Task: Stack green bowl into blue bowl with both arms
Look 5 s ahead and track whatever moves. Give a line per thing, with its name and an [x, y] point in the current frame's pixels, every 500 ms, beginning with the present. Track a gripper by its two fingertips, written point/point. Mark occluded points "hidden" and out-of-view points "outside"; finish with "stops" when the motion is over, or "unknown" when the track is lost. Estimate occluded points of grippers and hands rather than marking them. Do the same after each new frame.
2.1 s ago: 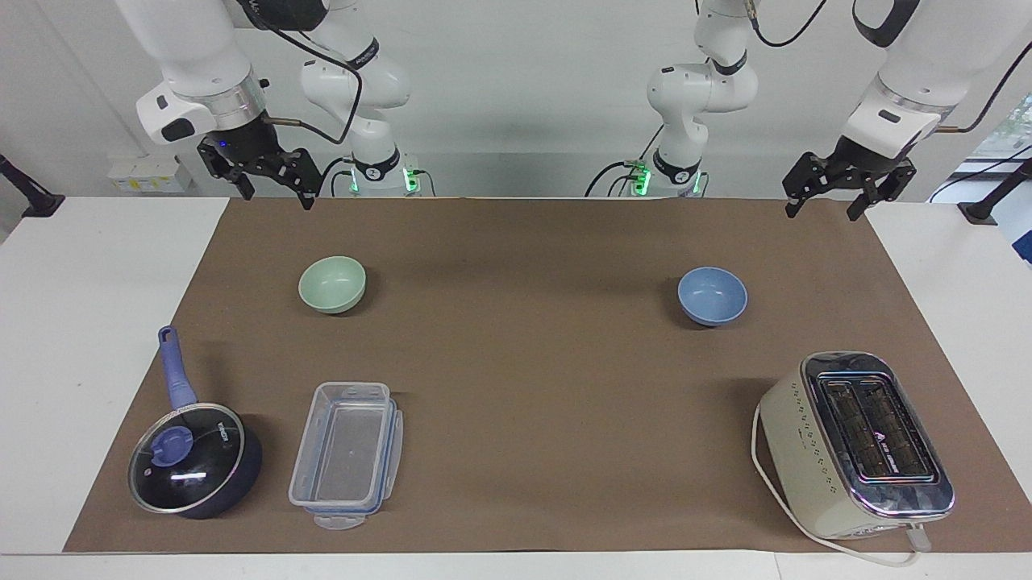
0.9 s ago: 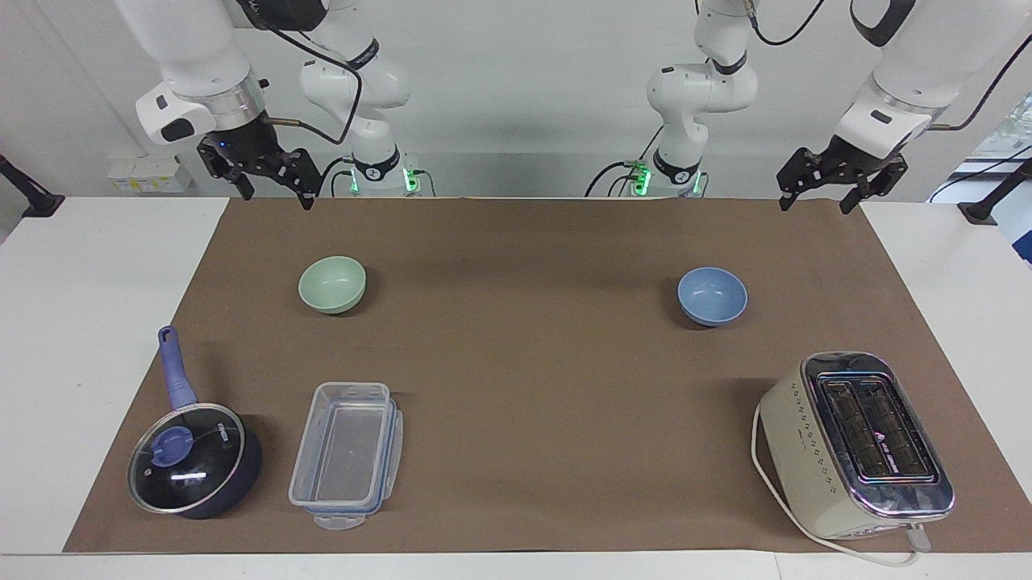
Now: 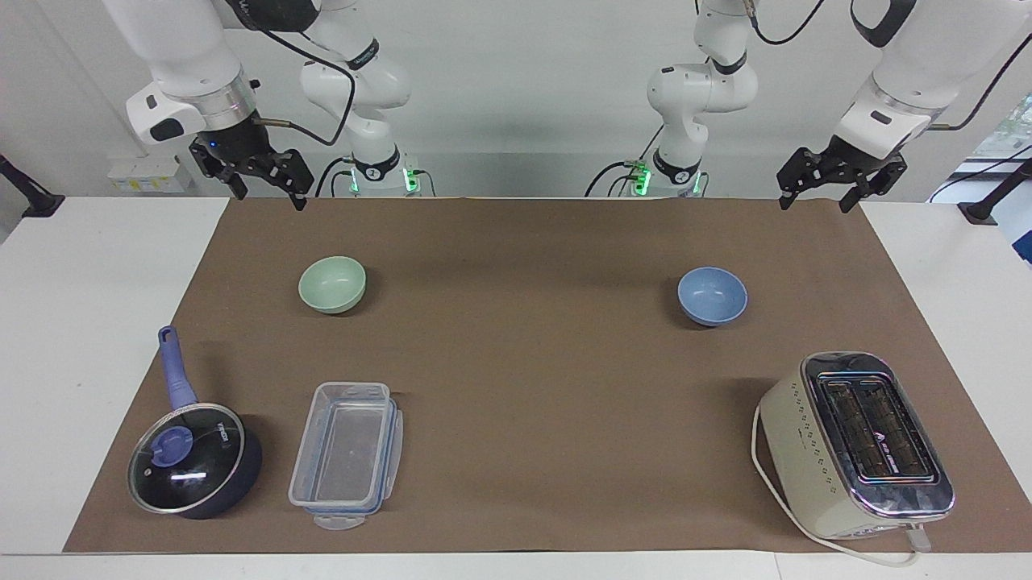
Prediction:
blue bowl: [711, 296] [711, 296] [711, 296] [711, 296] [711, 296] [711, 296] [711, 296] [711, 296] [701, 288] [697, 287] [682, 276]
robot's left gripper: [788, 205]/[843, 206] [785, 205]/[840, 206] [775, 219]/[829, 221] [796, 228]/[848, 232] [771, 251]/[819, 257] [719, 271]/[762, 278] [706, 275]/[745, 281] [706, 284]/[742, 287] [711, 289]/[722, 290] [717, 289]/[721, 290] [701, 279]/[705, 279]

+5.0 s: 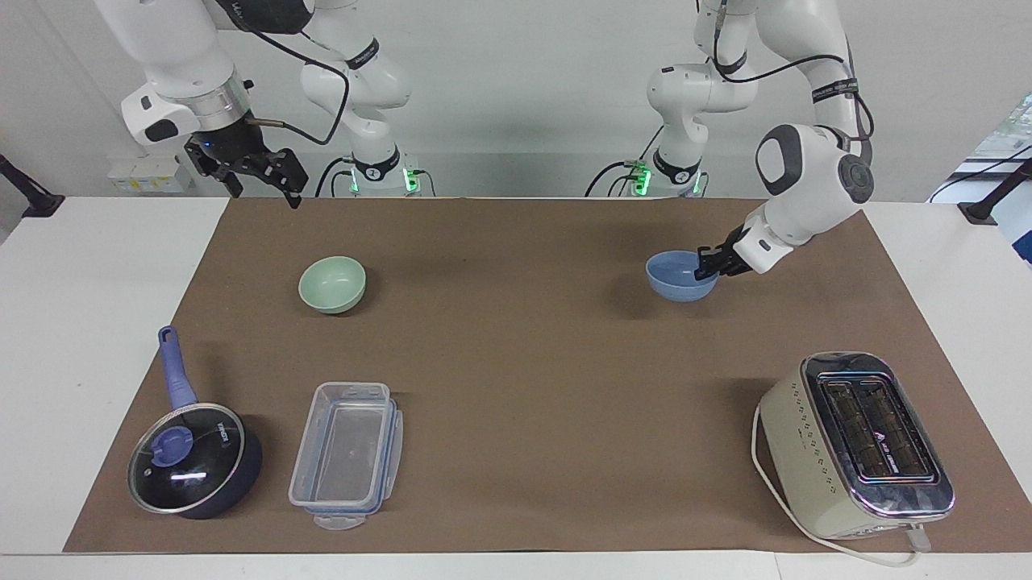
blue bowl: [682, 275] [618, 276] [552, 279] [541, 289] stops
green bowl: [332, 284] [332, 284] [332, 284] [332, 284] [332, 284] [332, 284] [332, 284] [334, 283] [335, 283] [358, 266] [406, 254]
robot's left gripper: [701, 279]/[705, 279] [631, 273]/[635, 273] [569, 280]/[573, 279] [552, 283]/[572, 282] [576, 288]/[611, 286] [669, 293]/[711, 291] [759, 266]/[811, 268] [783, 224]/[839, 226] stops
robot's right gripper: [240, 193]/[294, 203] [253, 208]/[305, 218] [277, 223]/[324, 234] [277, 252]/[319, 262] [286, 275]/[326, 284] [286, 277]/[326, 284] [290, 276]/[330, 282] [304, 280]/[318, 282] [308, 281]/[310, 281] [312, 265]/[315, 265] [383, 251]/[385, 251]

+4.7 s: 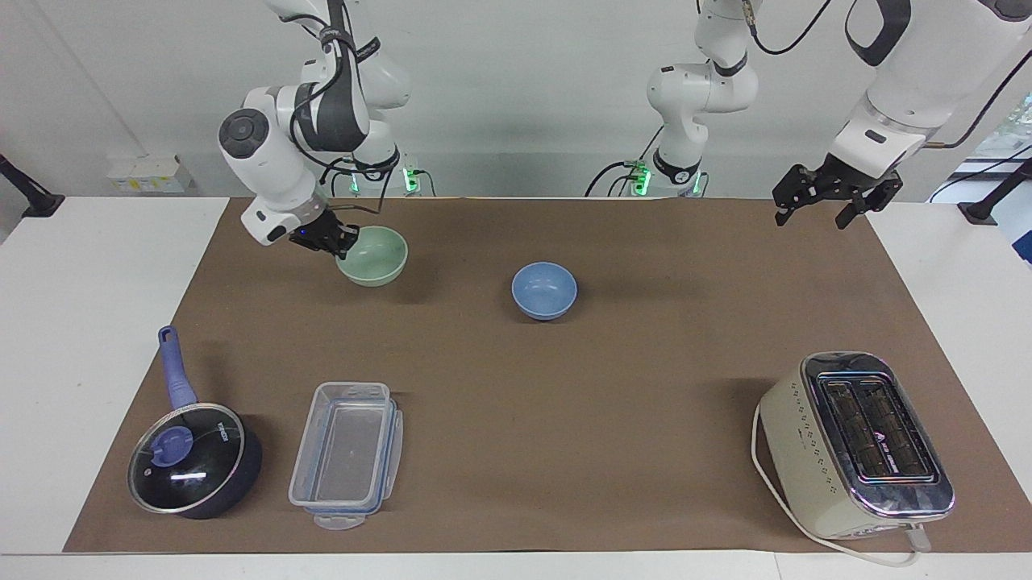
green bowl: [371, 256] [429, 252] [483, 251] [525, 256] [539, 264] [543, 271] [542, 280] stops
robot's right gripper: [340, 256]/[342, 256] [407, 252]/[410, 252] [445, 252]/[447, 251] [496, 255]/[498, 255] [510, 266]/[512, 266] [511, 266]/[515, 266] [510, 267]/[520, 267] [501, 264]/[535, 266] [473, 259]/[509, 259] [400, 254]/[440, 252] [320, 240]/[370, 240]

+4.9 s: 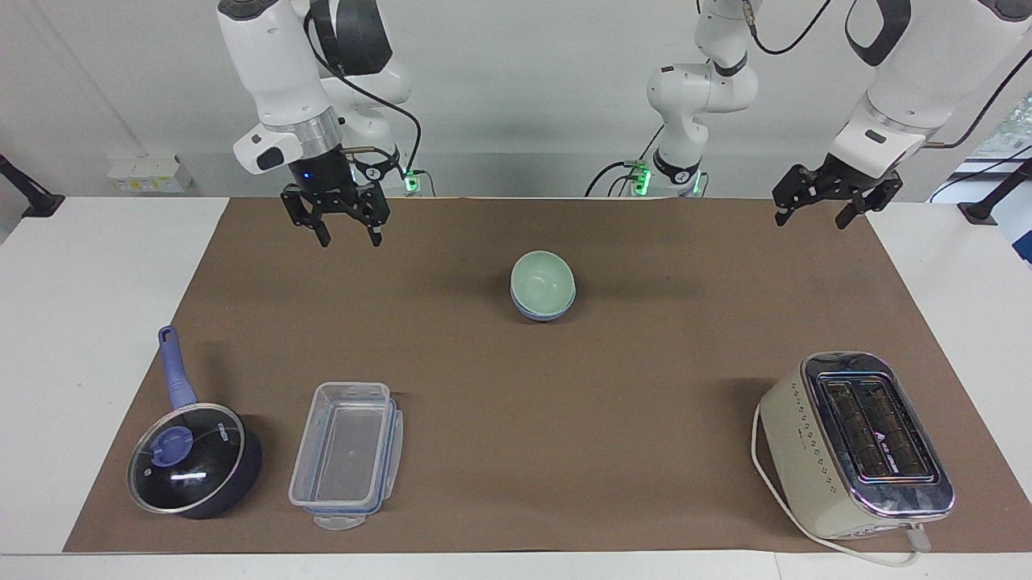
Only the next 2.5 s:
robot's right gripper: [330, 243]/[376, 243] [271, 213]/[327, 218] [235, 191]/[293, 201] [234, 187]/[290, 197] stops

